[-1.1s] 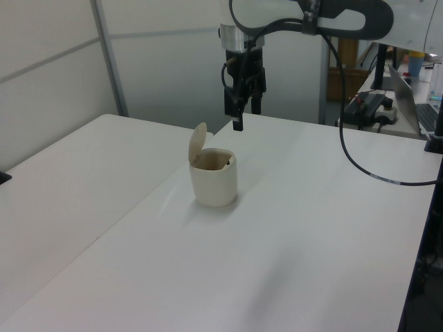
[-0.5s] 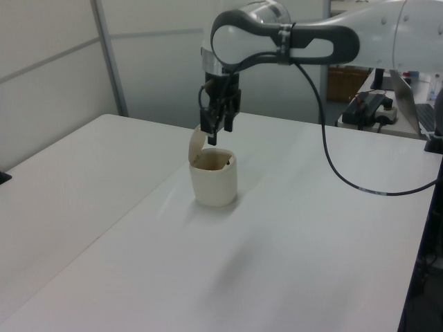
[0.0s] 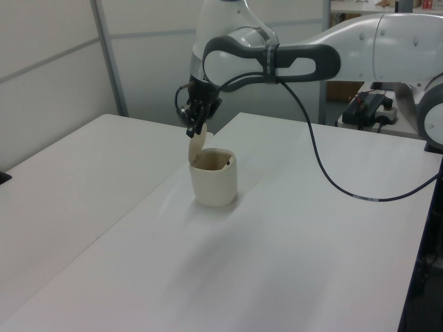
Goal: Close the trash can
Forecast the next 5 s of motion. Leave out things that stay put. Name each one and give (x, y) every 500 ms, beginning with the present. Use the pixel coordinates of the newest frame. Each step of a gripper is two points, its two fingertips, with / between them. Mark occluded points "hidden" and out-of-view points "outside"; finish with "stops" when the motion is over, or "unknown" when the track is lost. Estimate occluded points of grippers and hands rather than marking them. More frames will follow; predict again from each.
cream trash can lid: (198, 142) (198, 142) (198, 142) (197, 142) (197, 142) (198, 142) (198, 142) (206, 146) (209, 156) (212, 159) (212, 159)
gripper: (197, 132)/(190, 135) (189, 119)/(187, 120) (198, 121)/(196, 122) (210, 117)/(208, 119) (204, 114)/(202, 116) (194, 119)/(192, 121) (193, 127)/(192, 129) (220, 131)/(220, 131) (224, 148)/(224, 148) (221, 162)/(221, 163) (221, 163)/(221, 163)

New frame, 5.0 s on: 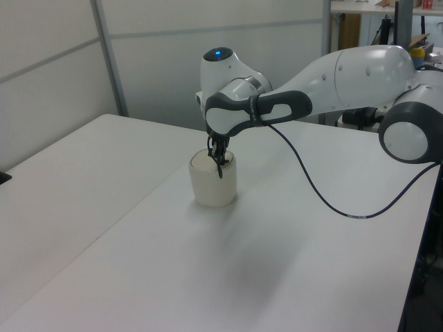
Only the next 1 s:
gripper: (221, 163)/(221, 163) (217, 134)/(216, 135) (253, 126)/(246, 135)

